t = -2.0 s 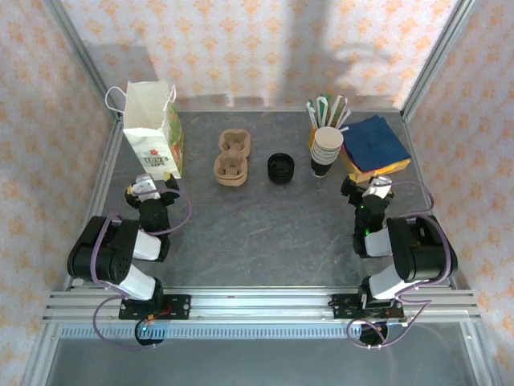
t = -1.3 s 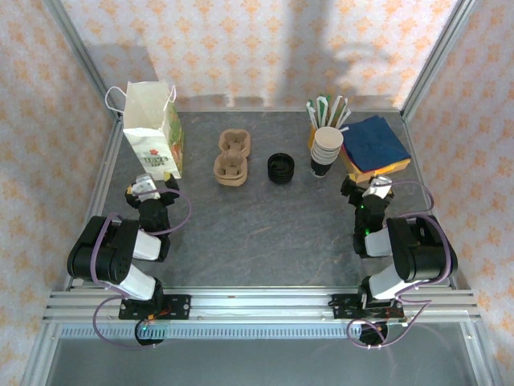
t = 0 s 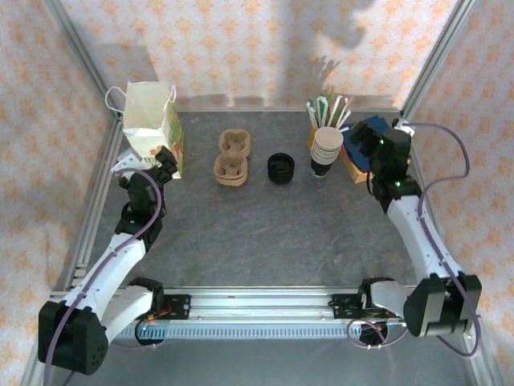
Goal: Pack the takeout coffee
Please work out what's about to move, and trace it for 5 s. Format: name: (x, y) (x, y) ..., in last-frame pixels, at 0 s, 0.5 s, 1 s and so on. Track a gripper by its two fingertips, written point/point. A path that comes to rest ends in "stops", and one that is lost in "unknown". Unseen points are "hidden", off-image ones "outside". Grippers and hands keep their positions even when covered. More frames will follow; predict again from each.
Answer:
green paper cup: (328, 142) (328, 142) (328, 142) (327, 141) (327, 140) (316, 145) (303, 152) (289, 159) (272, 193) (265, 212) (266, 213)
robot's left gripper: (133, 166)/(158, 149) (165, 168)/(191, 157) (173, 172)/(199, 163) (176, 172)/(202, 164) (177, 173)/(202, 164) (177, 172)/(203, 164) (171, 164)/(198, 156) (167, 163)/(194, 154) (169, 170)/(196, 161) (170, 171)/(197, 163) (171, 174)/(197, 165)
robot's right gripper: (361, 127)/(384, 143) (336, 136)/(352, 146) (336, 140)/(347, 146) (338, 141)/(343, 144) (338, 141)/(341, 143) (340, 134)/(340, 134) (345, 111)/(345, 111) (319, 135)/(319, 135) (285, 194)/(285, 194) (278, 204)/(278, 204) (277, 205)/(280, 205)

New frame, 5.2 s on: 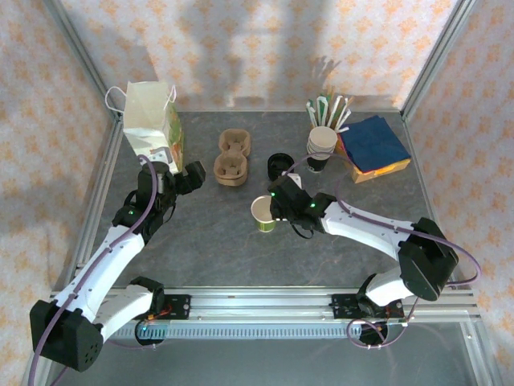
black plastic cup lid: (281, 165) (281, 165) (281, 165) (281, 165) (281, 165) (281, 165) (282, 165) (282, 165) (283, 165) (283, 154) (269, 153)
robot's left gripper: (171, 174)/(197, 165) (172, 172)/(198, 163) (199, 161)/(224, 154) (253, 143)/(274, 139) (260, 165)/(274, 163) (265, 164)/(271, 163) (266, 164)/(271, 163) (267, 162)/(273, 161) (270, 164)/(274, 163) (270, 159)/(272, 159) (259, 143)/(261, 143)
robot's right gripper: (276, 205)/(281, 206) (278, 187)/(290, 188) (310, 171)/(325, 175) (313, 183)/(327, 187) (311, 185)/(325, 189) (310, 184)/(324, 187) (309, 183)/(323, 187) (309, 183)/(323, 187) (309, 183)/(323, 187) (308, 177)/(322, 180) (299, 167)/(314, 166)

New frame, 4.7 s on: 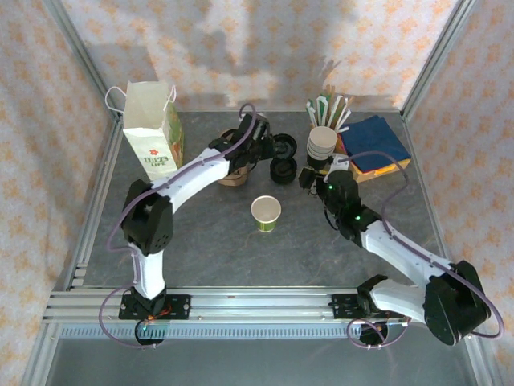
black plastic cup lid: (283, 146) (259, 157) (236, 168) (233, 179) (233, 182) (234, 186) (235, 189) (235, 190) (236, 188) (237, 187) (237, 179)
robot's left gripper: (268, 147)/(270, 146) (237, 151)/(239, 151) (221, 168)/(223, 168) (223, 181)/(223, 181) (221, 183)/(221, 183) (222, 189)/(223, 189) (223, 189)/(223, 189) (223, 189)/(223, 189) (222, 187)/(222, 187) (203, 165)/(222, 164) (194, 163)/(212, 160)
robot's right gripper: (305, 170)/(319, 172) (289, 172)/(304, 165) (261, 188)/(268, 172) (254, 188)/(257, 173) (252, 193)/(253, 177) (249, 200)/(247, 186) (245, 200)/(244, 190) (246, 198)/(245, 193) (246, 195)/(246, 194) (248, 193)/(248, 193) (245, 182)/(245, 182)

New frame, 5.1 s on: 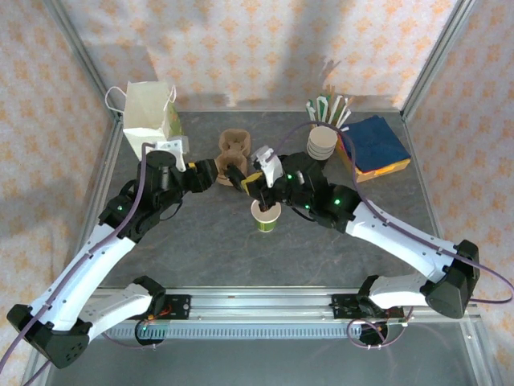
black plastic cup lid: (237, 178) (257, 185) (270, 191) (271, 198) (271, 204) (271, 206) (269, 207) stops
robot's left gripper: (195, 165)/(213, 162) (198, 172)/(216, 169) (199, 173)/(217, 171) (200, 176)/(218, 173) (200, 176)/(218, 173) (200, 176)/(218, 173) (203, 178)/(221, 175) (206, 179)/(224, 177) (206, 180)/(224, 177) (220, 182)/(238, 180) (240, 196)/(258, 196)
robot's right gripper: (246, 182)/(246, 182) (277, 172)/(277, 172) (280, 194)/(280, 194) (281, 200)/(281, 200) (282, 204)/(282, 205) (281, 206)/(281, 206) (280, 206)/(282, 208) (280, 209)/(283, 212) (281, 210)/(287, 215) (281, 202)/(289, 206) (280, 200)/(288, 204)

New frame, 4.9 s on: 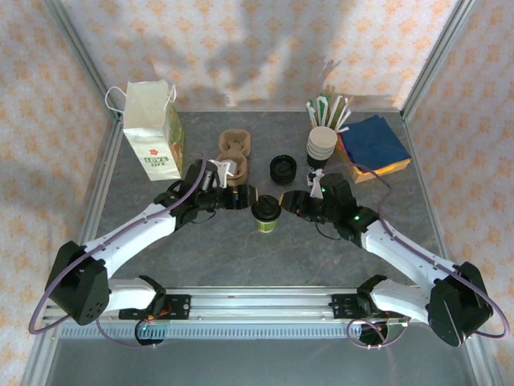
robot's left gripper: (238, 194)/(256, 194) (244, 202)/(260, 202) (246, 204)/(259, 204) (246, 205)/(258, 205) (246, 205)/(258, 206) (246, 207)/(257, 207) (247, 207)/(258, 207) (246, 207)/(257, 208) (245, 206)/(257, 206) (232, 190)/(247, 190) (197, 183)/(216, 179)
robot's right gripper: (281, 200)/(289, 204) (278, 201)/(286, 205) (276, 204)/(284, 208) (275, 205)/(283, 209) (275, 205)/(283, 209) (275, 207)/(283, 210) (274, 206)/(282, 209) (274, 206)/(283, 210) (275, 203)/(286, 207) (275, 191)/(291, 197) (261, 193)/(287, 199)

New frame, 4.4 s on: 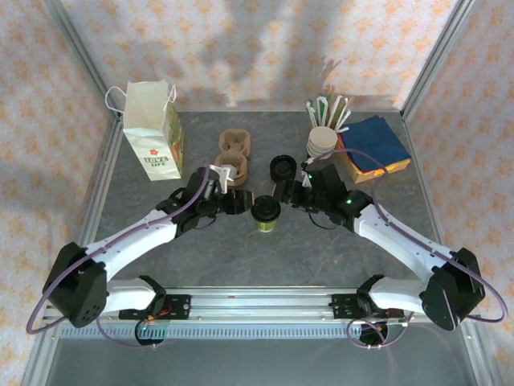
green paper cup: (266, 213) (266, 213) (266, 213) (266, 213) (266, 213) (266, 213) (269, 212) (277, 208) (302, 201) (336, 191) (360, 185)
black plastic cup lid: (266, 209) (266, 209) (266, 209) (266, 209) (266, 209) (266, 209) (269, 207) (277, 202) (303, 194) (338, 183) (362, 176)
robot's left gripper: (239, 197)/(252, 197) (202, 182)/(221, 179) (192, 184)/(211, 180) (191, 187)/(210, 183) (190, 189)/(209, 185) stops
robot's right gripper: (276, 192)/(289, 196) (264, 192)/(288, 198) (254, 202)/(283, 204) (252, 207)/(280, 207) (255, 208)/(280, 207) (255, 208)/(279, 207) (255, 209)/(279, 207) (258, 207)/(280, 205) (296, 190)/(318, 193) (330, 180)/(352, 186) (356, 173)/(376, 183)

